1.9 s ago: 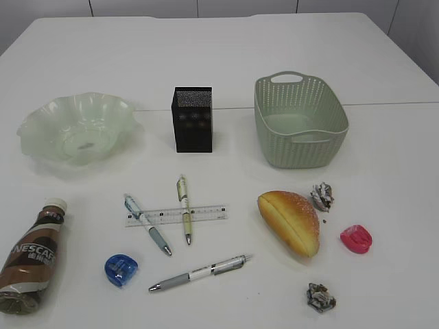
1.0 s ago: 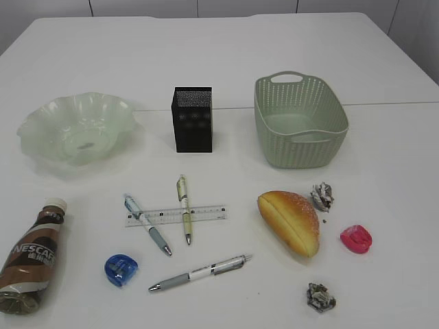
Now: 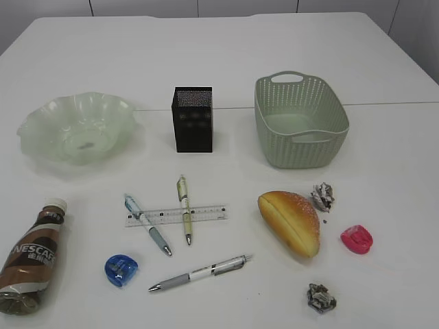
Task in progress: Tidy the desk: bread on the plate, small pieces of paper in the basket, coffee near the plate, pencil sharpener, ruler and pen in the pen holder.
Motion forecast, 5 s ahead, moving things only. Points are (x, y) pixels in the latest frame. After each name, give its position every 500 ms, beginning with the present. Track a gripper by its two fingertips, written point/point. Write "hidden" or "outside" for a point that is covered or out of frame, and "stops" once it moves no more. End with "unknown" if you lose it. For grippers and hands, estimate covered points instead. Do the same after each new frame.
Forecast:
golden bread roll: (290, 223) (290, 223) (290, 223) (290, 223) (290, 223) (290, 223) (281, 221) (279, 218) (278, 217) (275, 204) (267, 154)
robot's right gripper: outside (430, 153)/outside (339, 172)/(374, 174) (279, 187)/(310, 179) (287, 212)/(318, 204) (285, 230)/(319, 220) (274, 246)/(308, 234) (275, 246)/(302, 236) (281, 241)/(293, 236) (282, 233)/(293, 229) (268, 182)/(279, 178)

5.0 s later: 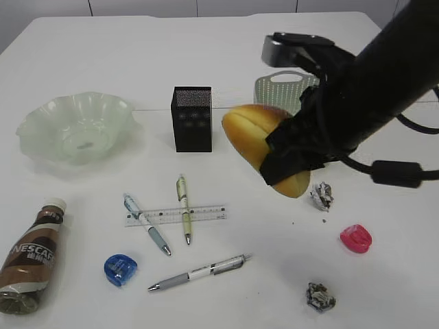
golden bread roll: (267, 149) (259, 116) (243, 101) (237, 90) (239, 90) (245, 95) (245, 97) (247, 100) (252, 107) (256, 114) (248, 111)
robot's left gripper: outside (12, 131)/(39, 113) (128, 72)/(126, 22) (190, 71)/(191, 17) (222, 71)/(228, 17) (236, 76)/(246, 26) (239, 67)/(243, 47) (239, 65)/(242, 51) (248, 70)/(251, 55) (247, 73)/(250, 58) (236, 73)/(239, 58)
robot's right gripper: (267, 179)/(278, 175) (257, 150)/(269, 148) (231, 139)/(244, 140) (226, 129)/(239, 130) (225, 128)/(238, 130) (230, 132)/(242, 133) (229, 131)/(241, 133) (228, 132)/(241, 133) (206, 131)/(249, 142) (208, 133)/(250, 143) (211, 139)/(253, 146)

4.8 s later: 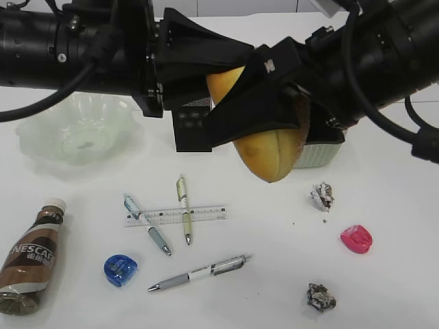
golden bread roll: (259, 119) (232, 100) (175, 98) (96, 102) (29, 99) (21, 91) (39, 102) (59, 118) (72, 126) (73, 123) (73, 120)
robot's left gripper: (247, 77)/(250, 63) (217, 63)/(219, 48) (169, 56)/(169, 42) (99, 80)/(105, 74) (16, 66)/(27, 65) (20, 65)/(31, 63) (46, 77)/(57, 76) (66, 98)/(78, 97) (56, 100)/(89, 98) (40, 70)/(73, 68) (28, 78)/(63, 75)
robot's right gripper: (210, 136)/(252, 145) (216, 143)/(257, 148) (226, 155)/(265, 155) (263, 184)/(297, 174) (306, 187)/(346, 177) (316, 171)/(332, 168) (323, 172)/(339, 167) (329, 171)/(345, 165) (325, 172)/(349, 165) (343, 173)/(384, 166) (311, 192)/(348, 184)

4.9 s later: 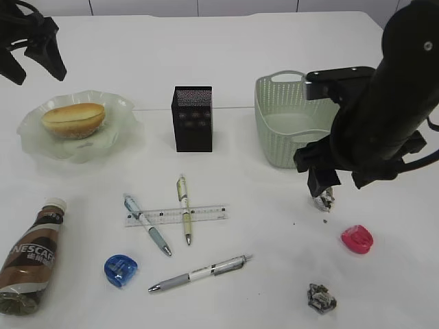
robot's right gripper: (315, 192)/(352, 184) (304, 196)/(338, 187) (308, 184)/(340, 178) (301, 190)/(332, 184) (303, 197)/(333, 190) (304, 200)/(334, 193) (302, 197)/(332, 191) (301, 196)/(331, 190) (301, 201)/(330, 194) (309, 200)/(324, 196) (315, 201)/(321, 199)

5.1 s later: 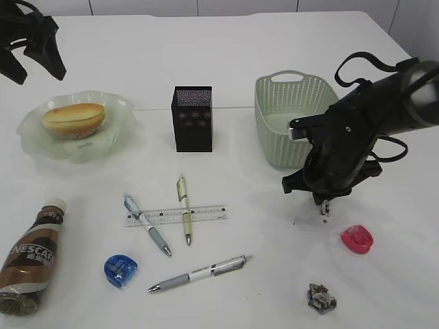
crumpled paper ball: (324, 203) (323, 168) (319, 129) (303, 88) (300, 101) (298, 114) (298, 114) hidden hidden (298, 114) (298, 114)
robot's left gripper: (29, 78)/(62, 75) (29, 78)/(62, 75) (29, 78)/(62, 75) (29, 78)/(62, 75) (29, 78)/(62, 75) (30, 78)/(63, 75) (30, 72)/(63, 67) outside/(31, 2) outside outside outside
robot's right gripper: (317, 201)/(320, 200) (321, 188)/(322, 188) (315, 123)/(316, 123) (296, 83)/(298, 82) (288, 80)/(315, 77) (310, 89)/(334, 87) (289, 100)/(312, 100) (286, 143)/(314, 140) (352, 236)/(384, 228) (328, 251)/(356, 242) (313, 285)/(338, 276)

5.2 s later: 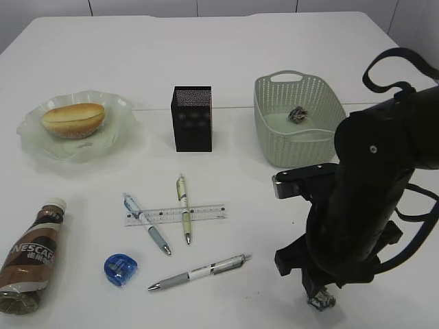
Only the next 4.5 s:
crumpled paper ball: (321, 297) (321, 297) (322, 298) (322, 298) (323, 294) (323, 272) (293, 135) (308, 90) (304, 110) (301, 129)
robot's right gripper: (309, 293)/(333, 285) (308, 306)/(332, 297) (305, 302)/(328, 293) (307, 308)/(330, 299) (315, 305)/(322, 302) (318, 288)/(319, 288) (283, 123)/(283, 123) (297, 93)/(298, 93) (280, 113)/(301, 110) (285, 100)/(305, 98)

